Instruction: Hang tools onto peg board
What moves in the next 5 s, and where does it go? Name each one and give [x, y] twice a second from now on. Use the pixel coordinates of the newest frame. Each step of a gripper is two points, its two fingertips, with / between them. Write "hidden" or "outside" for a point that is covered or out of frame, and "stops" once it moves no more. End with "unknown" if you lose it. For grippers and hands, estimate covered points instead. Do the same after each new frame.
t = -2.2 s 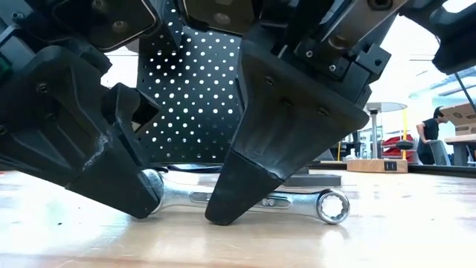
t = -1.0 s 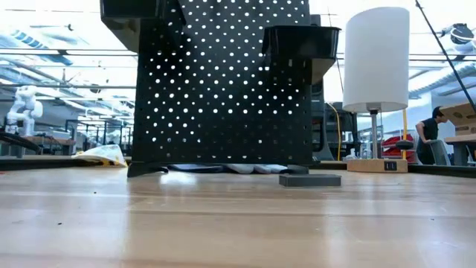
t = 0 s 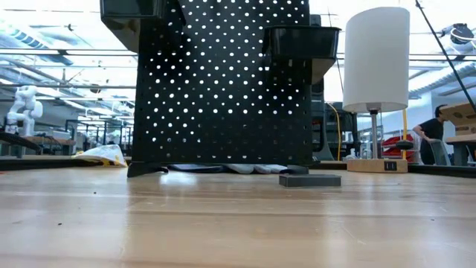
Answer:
robot's right gripper: outside outside outside outside outside outside outside outside outside outside [352, 80]/[338, 83]

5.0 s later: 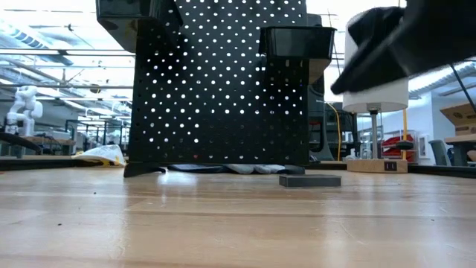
dark gray rectangular block: [310, 180] [310, 180] [312, 184] [314, 188] [316, 191] [315, 191] [315, 191] [317, 141] hidden hidden hidden
robot's right gripper: [352, 80]/[338, 83] [350, 154]/[335, 147] [337, 189]/[324, 178] [369, 184]/[342, 181] [353, 175]/[328, 168] [357, 208]/[330, 197] [356, 211]/[340, 204] [362, 151]/[343, 150] outside outside outside

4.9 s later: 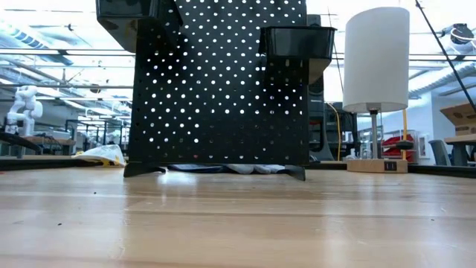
dark gray rectangular block: hidden [293, 2] [281, 19] hidden hidden hidden hidden hidden hidden hidden hidden
robot's right gripper: outside [297, 1]/[298, 5] [287, 25]/[289, 27] [286, 24]/[289, 27] [285, 24]/[289, 28] [283, 19]/[287, 24] [281, 11]/[283, 18] outside outside outside outside

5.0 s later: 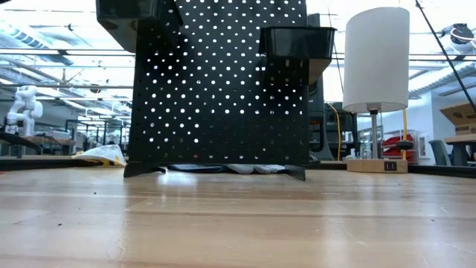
robot's left gripper: outside outside outside outside [138, 17]/[137, 14] outside outside outside outside outside outside

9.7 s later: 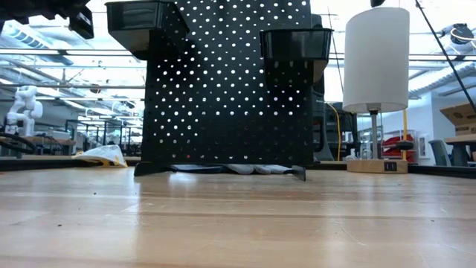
robot's left gripper: outside outside outside outside outside outside outside outside [116, 2]/[115, 1] stops

